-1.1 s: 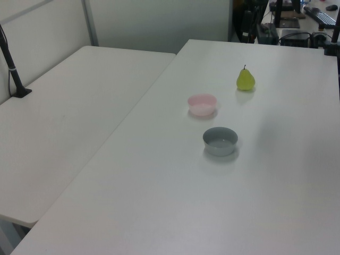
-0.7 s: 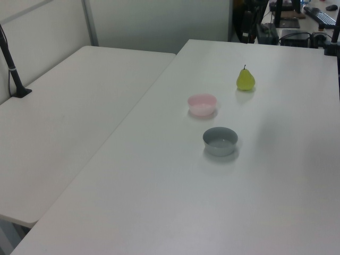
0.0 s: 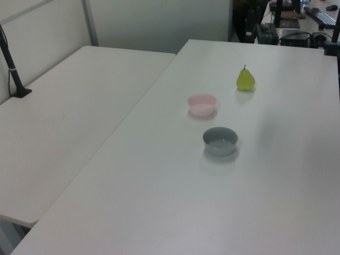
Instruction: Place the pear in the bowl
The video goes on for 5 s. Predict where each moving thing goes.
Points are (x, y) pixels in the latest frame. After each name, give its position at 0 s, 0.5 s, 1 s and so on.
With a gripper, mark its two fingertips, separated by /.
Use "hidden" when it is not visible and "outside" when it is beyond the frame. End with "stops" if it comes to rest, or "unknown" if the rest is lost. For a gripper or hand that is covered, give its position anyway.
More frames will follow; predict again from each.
green pear: (245, 81) (245, 81) (245, 81) (245, 81) (245, 81) (245, 81) (245, 80) (244, 65) (240, 50) (228, 50) (213, 58)
gripper: (251, 34)/(247, 42) (256, 28)/(256, 39) (262, 37)/(263, 48) (256, 54)/(254, 63) (250, 66)/(248, 75) (247, 74)/(245, 84) (246, 78)/(244, 86) (244, 66)/(242, 74) (242, 44)/(240, 51) (229, 50)/(225, 57) (214, 56)/(210, 63)

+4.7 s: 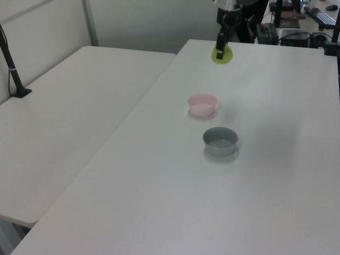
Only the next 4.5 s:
green pear: (222, 53) (208, 63) (202, 82) (202, 94) (202, 99) stops
gripper: (223, 52)/(219, 59) (209, 62)/(205, 69) (202, 81)/(198, 89) (203, 91)/(200, 99) (204, 96)/(200, 105) (204, 92)/(199, 103) (211, 73)/(203, 84) (235, 42)/(227, 52) (255, 26)/(247, 33) (254, 27)/(247, 34)

